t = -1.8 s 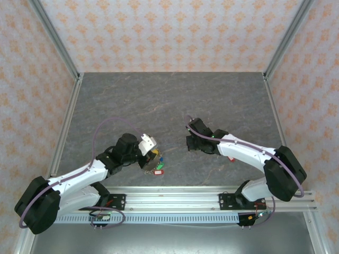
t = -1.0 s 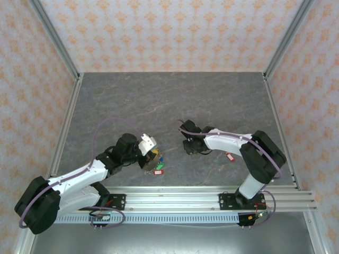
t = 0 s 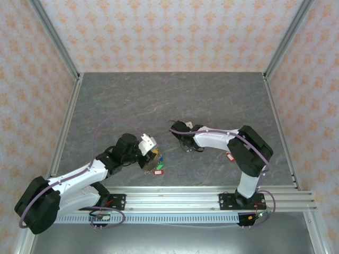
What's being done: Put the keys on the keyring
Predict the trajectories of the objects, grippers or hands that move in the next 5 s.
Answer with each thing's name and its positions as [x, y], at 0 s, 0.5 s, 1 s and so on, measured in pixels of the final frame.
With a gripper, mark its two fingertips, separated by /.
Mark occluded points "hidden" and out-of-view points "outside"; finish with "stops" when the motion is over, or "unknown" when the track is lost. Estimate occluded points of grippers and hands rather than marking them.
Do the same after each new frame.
key with black head: [189, 151] [189, 151] [189, 151] [189, 151] [189, 151] [188, 151] [188, 151] [187, 151] [185, 151] [181, 152] [177, 152]
robot's right gripper: [191, 144]/[194, 143] [192, 144]/[194, 144] [191, 144]/[193, 144] [190, 145]/[193, 144] [191, 145]/[193, 144] [191, 145]/[193, 144] [189, 143]/[191, 143] [189, 143]/[190, 143] [189, 145]/[189, 145] [186, 145]/[186, 145] [180, 148]/[180, 148]

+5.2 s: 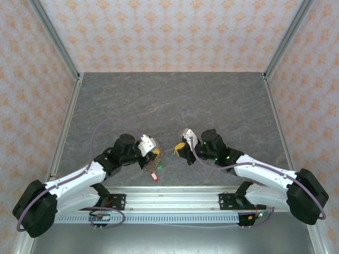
key with black head: [175, 152] [171, 153] [167, 153] [166, 153] [166, 154] [167, 155] [168, 153] [168, 153] [168, 154] [167, 156] [167, 157]
robot's right gripper: [176, 149]/[176, 149] [171, 151]/[171, 151] [166, 150]/[166, 150] [166, 149]/[166, 149] [166, 152]/[166, 152] [166, 153]/[166, 153] [168, 148]/[168, 148] [169, 147]/[169, 147] [169, 152]/[170, 150] [169, 153]/[169, 152] [168, 154]/[168, 154]

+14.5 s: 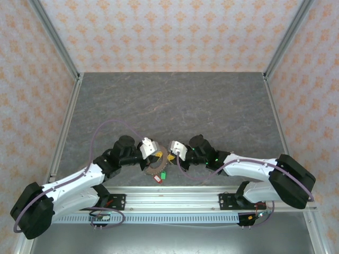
robot's right gripper: [169, 157]/[169, 157] [168, 157]/[168, 157] [168, 154]/[168, 154] [167, 155]/[167, 155] [166, 155]/[166, 155] [166, 153]/[167, 152] [171, 155]/[172, 152] [166, 153]/[167, 150] [165, 153]/[165, 153] [163, 153]/[163, 153] [171, 146]/[173, 142]

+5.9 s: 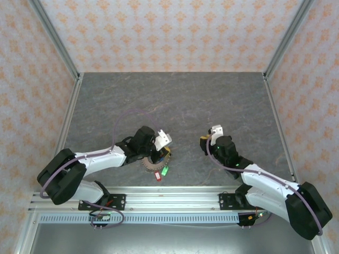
large metal keyring with coloured tags: [156, 159] [156, 158] [158, 160] [162, 158] [164, 157] [164, 157] [164, 157] [166, 157] stops
key with black head: [170, 155] [166, 153] [178, 159] [182, 159] [182, 159] [182, 159] [182, 159] [185, 159] stops
robot's left gripper: [169, 150]/[169, 150] [164, 150]/[164, 150] [172, 155]/[172, 155] [176, 149]/[176, 150] [150, 144]/[156, 147] [138, 154]/[151, 154] [148, 158]/[161, 157] [152, 147]/[164, 145] [151, 145]/[163, 143] [145, 154]/[157, 151] [150, 151]/[162, 148]
robot's right gripper: [202, 137]/[207, 136] [187, 146]/[191, 144] [199, 135]/[204, 134] [200, 134]/[206, 133] [192, 136]/[199, 135] [170, 135]/[175, 134] [167, 138]/[172, 137] [176, 142]/[181, 141] [175, 150]/[179, 149] [178, 140]/[183, 140] [176, 146]/[181, 146]

